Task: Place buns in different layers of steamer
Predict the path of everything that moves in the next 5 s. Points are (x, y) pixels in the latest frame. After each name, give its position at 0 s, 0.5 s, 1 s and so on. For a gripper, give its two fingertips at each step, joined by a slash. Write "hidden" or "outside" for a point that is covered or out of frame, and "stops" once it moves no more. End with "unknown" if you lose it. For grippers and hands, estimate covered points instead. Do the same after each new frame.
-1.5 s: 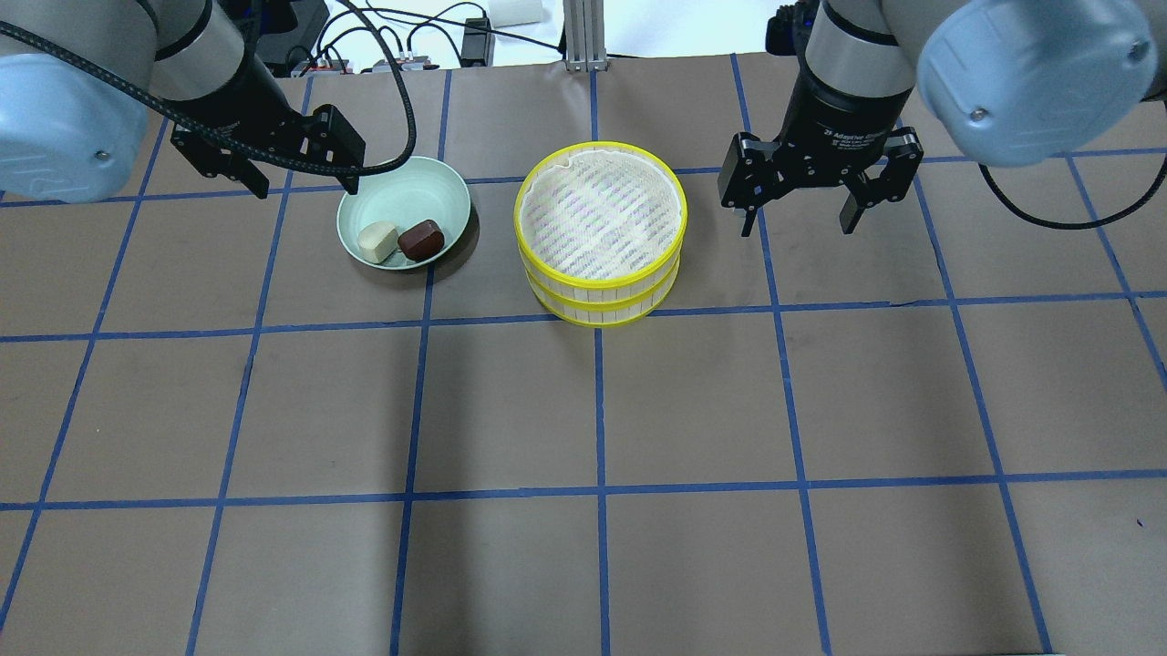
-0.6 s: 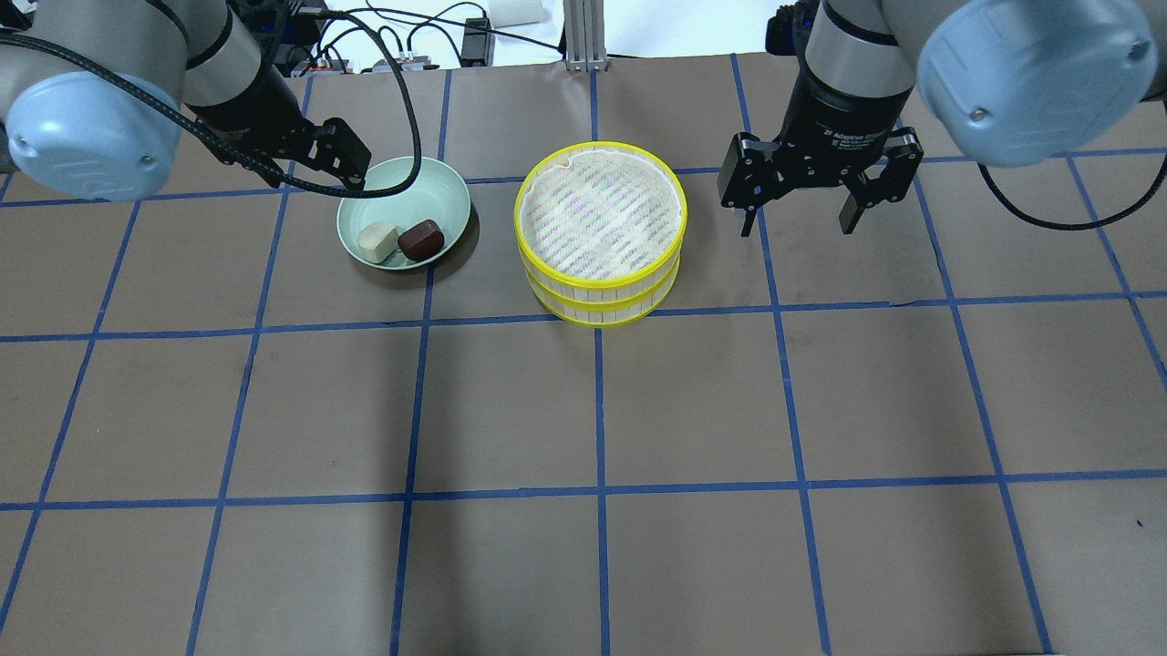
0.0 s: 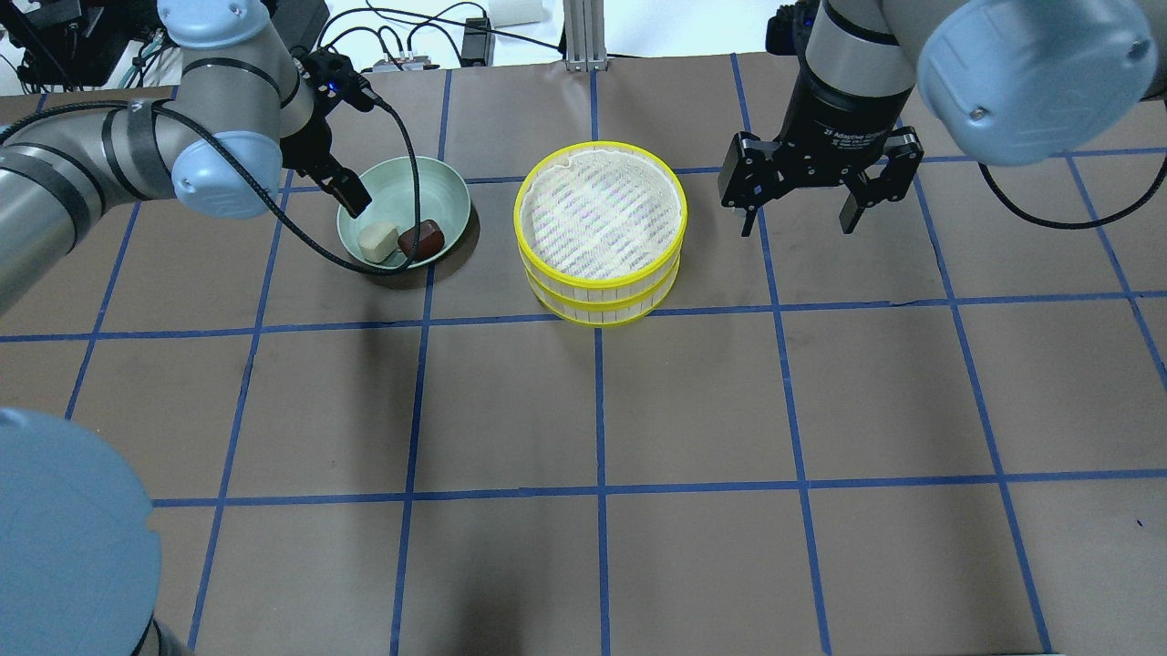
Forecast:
white bun: (377, 241) (377, 241) (377, 241) (377, 240) (374, 225) (364, 192) (404, 172) (497, 179) (577, 212) (596, 235) (596, 239)
yellow-rimmed steamer tray: (600, 222) (600, 222) (600, 222) (600, 222) (603, 219) (613, 209) (675, 203) (763, 202) (821, 206) (833, 208) (797, 200)
robot's left gripper: (312, 177)/(360, 215) (344, 209)/(381, 247) (349, 218)/(382, 254) (358, 231)/(380, 254) (365, 235)/(367, 238) (348, 203)/(352, 206) (385, 178)/(388, 180) (502, 200)/(506, 202) (587, 217)/(591, 219) (582, 218)/(611, 231) (510, 179)/(565, 209)
robot's right gripper: (746, 230)/(838, 228) (735, 215)/(824, 214) (686, 197)/(763, 202) (662, 210)/(725, 217) (671, 219)/(702, 223) (694, 213)/(700, 214) (752, 198)/(759, 199) (867, 186)/(873, 186) (911, 184)/(917, 183) (912, 186)/(918, 186) (880, 182)/(887, 182)

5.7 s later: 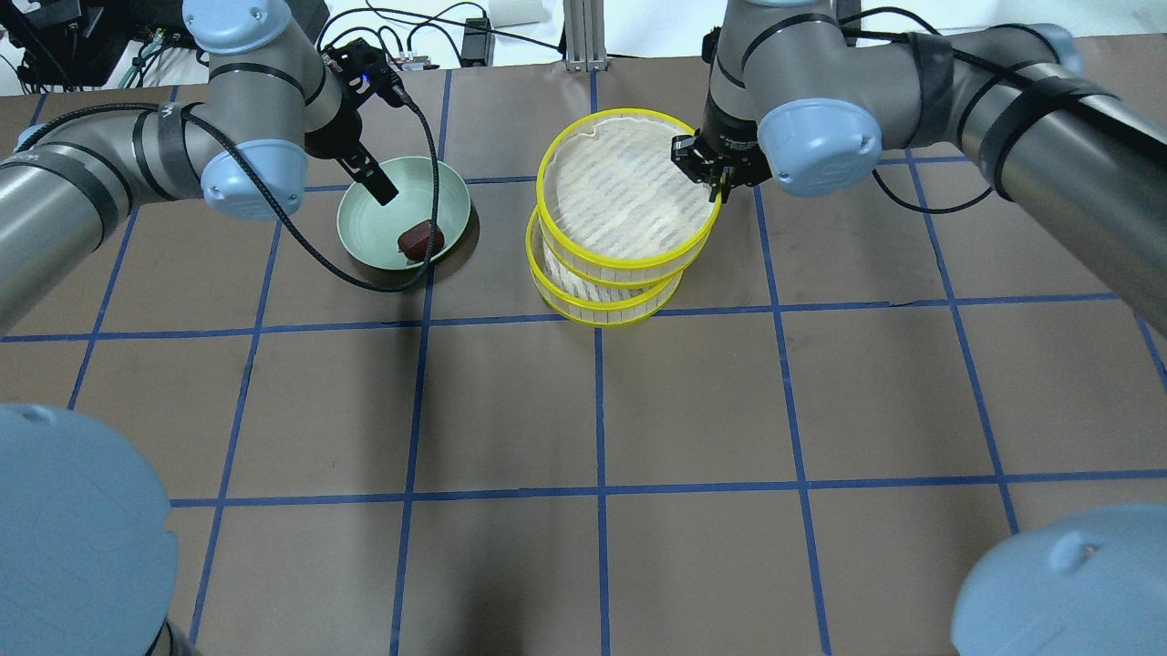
brown bun: (421, 241) (421, 241) (421, 241) (421, 241) (421, 240) (419, 238) (412, 226) (398, 204) (381, 193) (372, 189) (369, 183)
yellow-rimmed steamer tray: (627, 197) (613, 204) (609, 214) stops
robot's left gripper: (351, 156)/(391, 199) (376, 212)/(411, 251) (399, 230)/(432, 261) (403, 214)/(431, 241) (406, 224)/(435, 251) (417, 234)/(428, 244) (414, 223)/(419, 228) (400, 202)/(404, 206) (378, 191)/(383, 194) (371, 188)/(376, 191) (370, 182)/(375, 185)
robot's right gripper: (717, 195)/(723, 196) (694, 210)/(700, 210) (692, 218)/(698, 219) stops

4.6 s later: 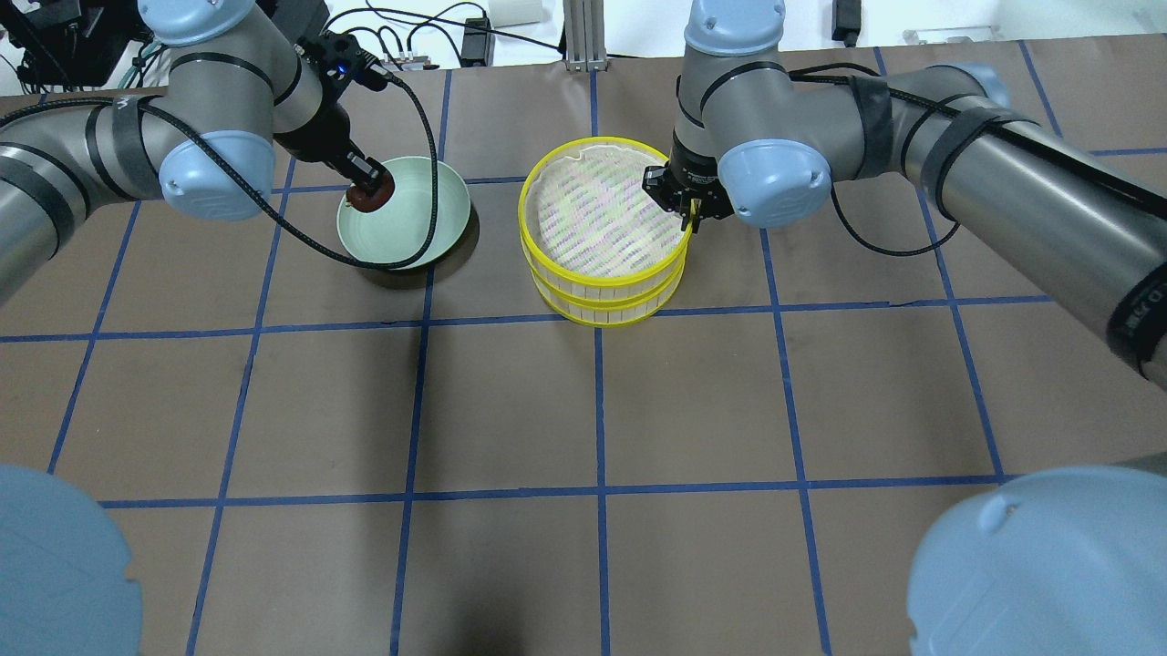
brown bun: (370, 188) (368, 182) (371, 176) (392, 170) (461, 175) (525, 178) (548, 178) (554, 189) (559, 200) stops
robot's left gripper: (371, 188)/(376, 191) (369, 181)/(374, 183) (370, 173)/(376, 175) (401, 167)/(407, 168) (479, 174)/(486, 174) (535, 174)/(543, 173) (542, 177)/(575, 161) (534, 179)/(585, 153) (488, 165)/(545, 155) (355, 161)/(429, 171) (287, 177)/(371, 187)
robot's right gripper: (687, 226)/(693, 227) (688, 226)/(693, 227) (689, 226)/(694, 227) (686, 227)/(694, 228) (678, 225)/(701, 229) (716, 198)/(764, 205) (790, 192)/(858, 200) (786, 202)/(870, 214) (781, 205)/(871, 220) (776, 201)/(865, 214) (758, 215)/(851, 217)

